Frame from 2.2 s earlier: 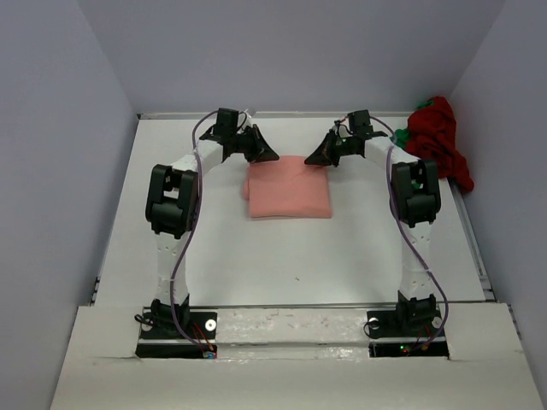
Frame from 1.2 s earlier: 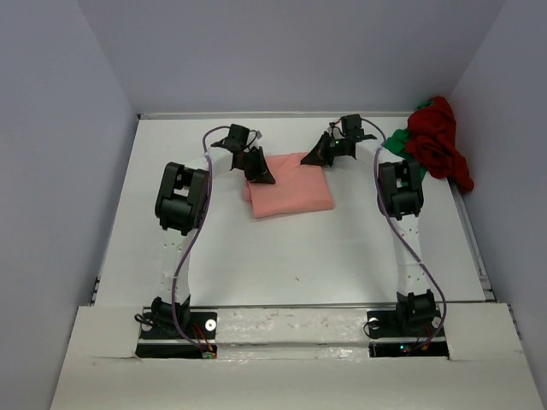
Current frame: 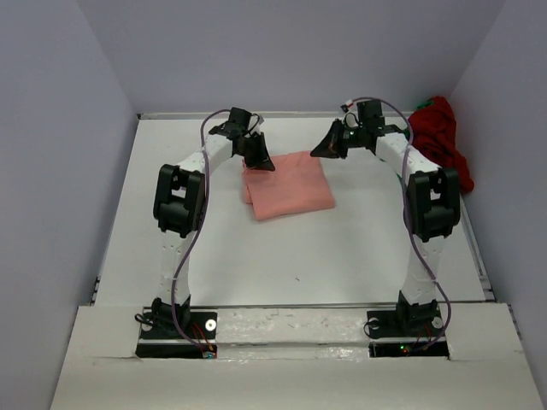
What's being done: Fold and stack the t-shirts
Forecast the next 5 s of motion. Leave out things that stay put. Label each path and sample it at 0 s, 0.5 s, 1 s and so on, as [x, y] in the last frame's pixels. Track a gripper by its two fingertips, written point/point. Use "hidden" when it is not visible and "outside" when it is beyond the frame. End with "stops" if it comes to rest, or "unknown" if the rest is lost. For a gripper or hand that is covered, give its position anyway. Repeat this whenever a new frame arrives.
robot's left gripper: [274, 169]/[274, 169] [276, 166]/[276, 166] [269, 167]/[269, 167] [251, 164]/[251, 164] [242, 144]/[242, 144] [276, 182]/[276, 182] [275, 198]/[275, 198] [263, 216]/[263, 216] [244, 203]/[244, 203] [237, 186]/[252, 180] [228, 197]/[246, 189]
robot's right gripper: [310, 154]/[310, 154] [301, 191]/[301, 191] [306, 197]/[306, 197] [308, 199]/[308, 199] [309, 200]/[309, 200] [309, 200]/[309, 200] [309, 200]/[309, 200] [310, 199]/[310, 199] [310, 197]/[310, 197] [299, 146]/[317, 156] [306, 145]/[327, 155]

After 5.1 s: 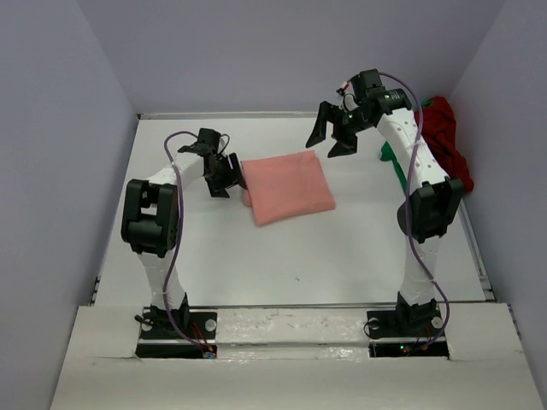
folded pink t-shirt: [288, 187] [288, 187] [289, 187] [273, 166] [235, 151] [200, 145] [187, 145] [187, 145] [187, 145] [185, 144] [181, 139]
robot's left gripper: [229, 196]/[247, 188] [242, 195]/[257, 186] [253, 192]/[255, 191] [245, 169]/[247, 168] [204, 154]/[206, 153] [156, 153]/[161, 151] [151, 146]/[165, 140] [191, 138]/[191, 138] [196, 172]/[196, 172] [184, 175]/[184, 175] [172, 170]/[172, 170]
robot's right gripper: [306, 145]/[327, 155] [308, 147]/[329, 157] [309, 151]/[330, 160] [310, 151]/[332, 161] [311, 151]/[333, 161] [311, 153]/[333, 163] [309, 153]/[331, 163] [309, 157]/[330, 168] [308, 157]/[329, 169] [308, 157]/[329, 169] [308, 151]/[329, 163]

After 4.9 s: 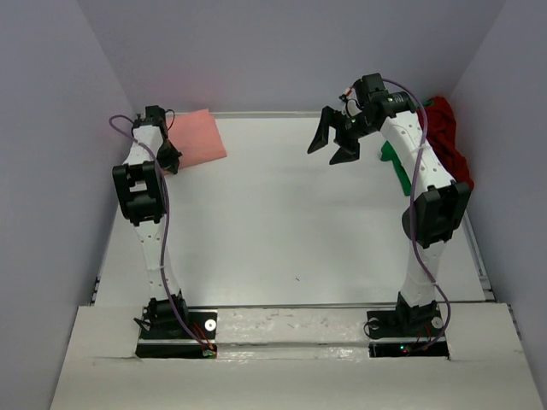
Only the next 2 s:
robot's left gripper: [175, 172]/[175, 172] [161, 166]/[161, 166] [173, 156]/[173, 156] [217, 133]/[217, 133] [209, 156]/[231, 144]

